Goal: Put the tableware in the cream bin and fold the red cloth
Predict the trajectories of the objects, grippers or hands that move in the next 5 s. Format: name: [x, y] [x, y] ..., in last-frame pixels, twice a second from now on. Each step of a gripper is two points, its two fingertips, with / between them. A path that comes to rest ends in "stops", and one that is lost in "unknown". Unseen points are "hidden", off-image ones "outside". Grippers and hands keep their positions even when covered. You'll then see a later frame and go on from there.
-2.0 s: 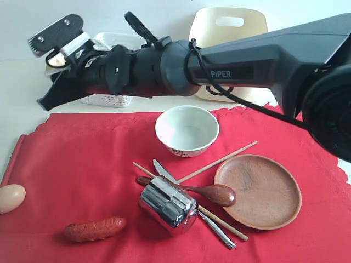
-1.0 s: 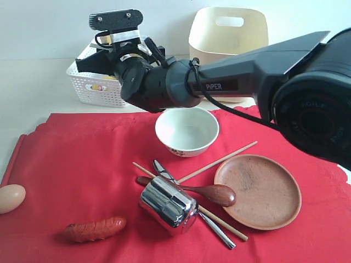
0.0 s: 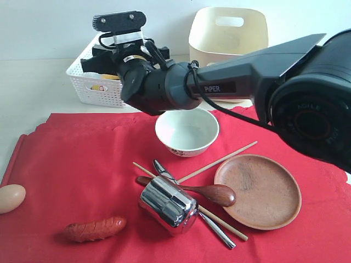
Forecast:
red sausage: [95, 229] [95, 229] [95, 229] [95, 229] [95, 229] [95, 229] [95, 229] [95, 229] [63, 165] [46, 94] [68, 51]
robot's right gripper: [102, 48]/[135, 43] [128, 54]/[156, 44] [115, 56]/[115, 56] [18, 123]/[18, 122] [82, 161]/[82, 161] [94, 203]/[98, 185] [98, 246]/[101, 217] [104, 244]/[105, 224] [67, 189]/[71, 169] [49, 113]/[59, 97] [59, 54]/[73, 43]

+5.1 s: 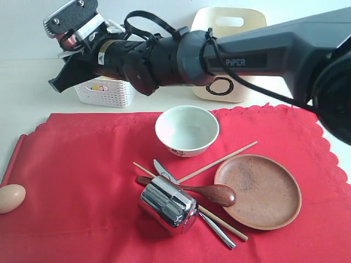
red sausage: [72, 45] [95, 50] [93, 65] [92, 79] [92, 82] hidden hidden hidden [92, 82] [92, 82] hidden
brown egg: [9, 198] [9, 198] [9, 198] [9, 198] [9, 198] [9, 198] hidden hidden hidden hidden [9, 136]
robot's right gripper: [62, 57]/[77, 47] [84, 61]/[99, 57] [84, 59]/[109, 56] [81, 65]/[108, 61] [73, 80]/[101, 70] [45, 148]/[63, 121] outside/[10, 162] outside outside/[7, 187] outside/[1, 178] [5, 146]/[24, 122]

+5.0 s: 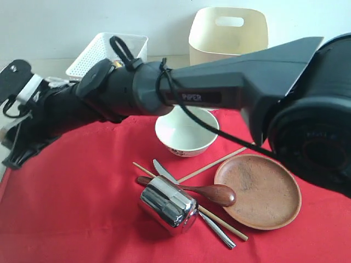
brown egg: [9, 136] hidden hidden hidden hidden hidden hidden [106, 75] stops
robot's right gripper: [5, 146]/[24, 122] [64, 74]/[85, 58] [108, 62]/[130, 53] [105, 63]/[127, 57] [100, 68]/[122, 63] [101, 71]/[123, 64] [102, 70]/[124, 64] [76, 66]/[108, 60] [74, 72]/[100, 50] [158, 103]/[178, 81] [195, 102]/[217, 86]

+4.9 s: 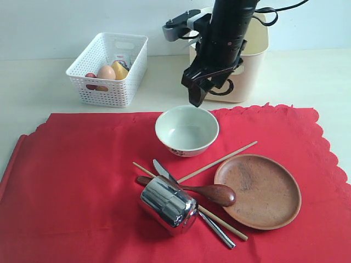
white ceramic bowl: [187, 131] [187, 131] [187, 131] [184, 136] [180, 140] [180, 121] [198, 48] [224, 17] [229, 24] [227, 48] [232, 65]
robot's right gripper: [194, 104]/[215, 87] [199, 118]/[220, 105] [190, 125]/[209, 112] [194, 133]/[205, 127] [195, 131]/[197, 130] [191, 129]/[193, 128] [214, 49]/[216, 48] [249, 6]/[251, 6] [249, 23]/[251, 22] [245, 45]/[248, 44] [237, 45]/[255, 42]

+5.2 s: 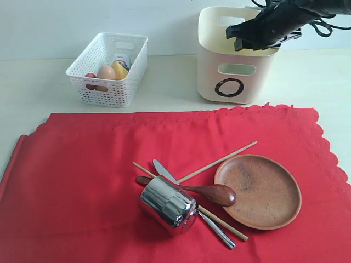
shiny metal cup: [169, 204] [169, 204] [169, 204] [169, 204] [169, 204] [169, 204] [168, 203] [165, 191] [161, 175] [149, 172] [145, 171]
dark wooden spoon: [189, 190] [189, 190] [189, 190] [189, 190] [189, 190] [189, 191] [188, 189] [188, 187] [187, 186] [183, 181] [183, 181]
wooden chopstick: [190, 201] [190, 201] [190, 201] [190, 201] [190, 201] [190, 201] [187, 197] [182, 184] [176, 169] [171, 167] [174, 162]
brown wooden plate: [258, 192] [258, 192] [258, 192] [258, 192] [258, 192] [258, 192] [259, 190] [261, 187] [263, 183] stops
robot's right gripper: [236, 47]/[255, 47] outside [258, 3]/outside [166, 138]/[190, 115] [149, 215]/[172, 169] [152, 232]/[174, 186] [154, 225]/[170, 191] [150, 215]/[168, 181] [145, 194]/[162, 161] [134, 189]/[156, 164] [128, 176]/[153, 149]

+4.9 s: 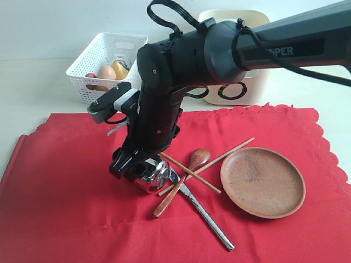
shiny metal cup: [146, 170] [142, 175] [142, 177] [155, 139] [191, 65] [223, 15] [228, 39] [235, 61] [239, 66] [236, 68] [236, 68]
robot's right gripper: [128, 178]/[154, 151] [122, 183]/[145, 157] [121, 190]/[143, 164] [121, 155]/[143, 126] [172, 70]/[198, 47] [204, 8]/outside [213, 35]/[241, 27] [214, 43]/[246, 34] [233, 11]/[272, 4] [205, 70]/[234, 50] [176, 149]/[190, 120]

